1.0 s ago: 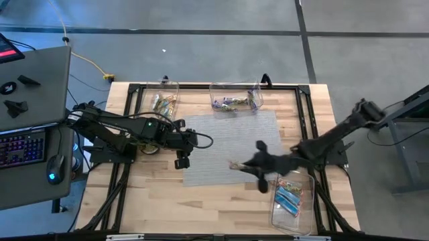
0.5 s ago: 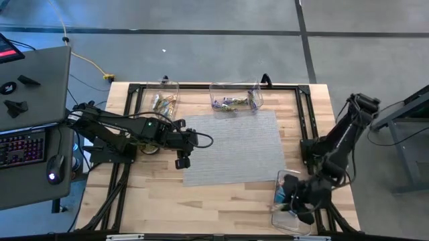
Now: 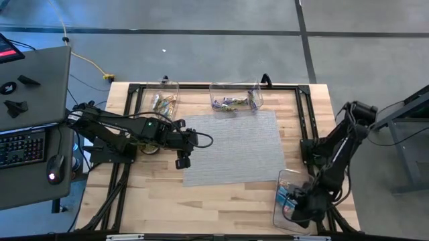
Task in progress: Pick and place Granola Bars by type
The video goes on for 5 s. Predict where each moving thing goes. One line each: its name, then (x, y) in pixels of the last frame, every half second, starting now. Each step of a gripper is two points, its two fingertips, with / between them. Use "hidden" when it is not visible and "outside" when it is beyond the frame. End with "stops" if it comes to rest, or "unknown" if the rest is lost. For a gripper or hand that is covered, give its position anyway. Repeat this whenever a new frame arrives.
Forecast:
robot's left gripper: (193, 143)/(193, 149) (193, 143)/(194, 149) (183, 134)/(183, 140) (172, 134)/(171, 141) (162, 130)/(161, 137) (169, 131)/(168, 138) (172, 133)/(171, 139) (173, 133)/(173, 139) (174, 134)/(173, 140) (170, 131)/(170, 137) (170, 131)/(169, 136)
robot's right gripper: (296, 215)/(297, 213) (293, 209)/(295, 205) (277, 182)/(276, 176) (281, 139)/(282, 132) (287, 144)/(286, 136) (282, 151)/(281, 144) (279, 156)/(277, 149) (276, 148)/(276, 142) stops

